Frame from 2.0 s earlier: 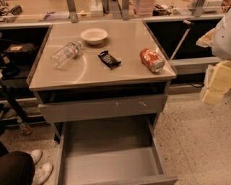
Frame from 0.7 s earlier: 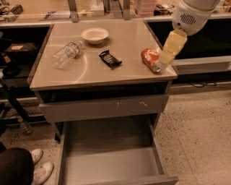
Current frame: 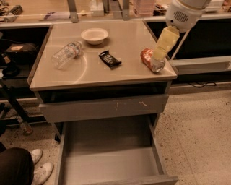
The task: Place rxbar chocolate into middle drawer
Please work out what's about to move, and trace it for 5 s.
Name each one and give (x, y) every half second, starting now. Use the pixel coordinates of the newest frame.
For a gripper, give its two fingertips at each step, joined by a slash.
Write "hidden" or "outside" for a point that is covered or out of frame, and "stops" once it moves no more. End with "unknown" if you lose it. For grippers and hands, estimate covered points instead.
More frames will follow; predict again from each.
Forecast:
white gripper with yellow fingers: (153, 64)/(167, 44) (134, 62)/(148, 43) (115, 59)/(129, 41) (111, 60)/(125, 43) (102, 59)/(116, 44) (98, 61)/(112, 48) (95, 64)/(110, 51) (92, 65)/(107, 52) (93, 66)/(108, 53) (94, 68)/(110, 55) (96, 70)/(112, 57)

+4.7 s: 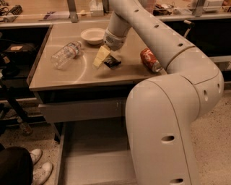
black rxbar chocolate bar: (110, 59) (110, 59) (109, 60) (108, 62) (107, 62) (107, 62) (109, 61) (113, 65) (116, 74) (120, 80) (124, 85)
white gripper with yellow fingers: (95, 69)/(111, 55) (97, 70)/(112, 57) (99, 69)/(111, 59) (102, 68)/(109, 60) (102, 67)/(108, 61) (102, 67)/(108, 61) (105, 66)/(110, 59) (108, 70)/(114, 63) (111, 79)/(117, 72) (115, 85)/(121, 77) (118, 90)/(125, 83)

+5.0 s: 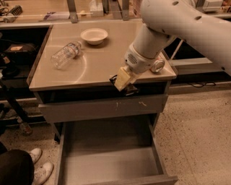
black rxbar chocolate bar: (124, 85) (121, 100) (119, 116) (116, 129) (112, 137) (108, 139) (104, 141) (102, 142) (103, 146) (106, 152) (104, 154)
white gripper with yellow fingers: (118, 90)/(125, 83) (116, 105)/(122, 98) (113, 120)/(120, 113) (109, 133)/(116, 126) (105, 141)/(112, 135) (102, 142)/(109, 137) (98, 143)/(106, 139) (96, 144)/(104, 141) (98, 148)/(105, 145) (100, 152)/(108, 151) (99, 154)/(107, 152)

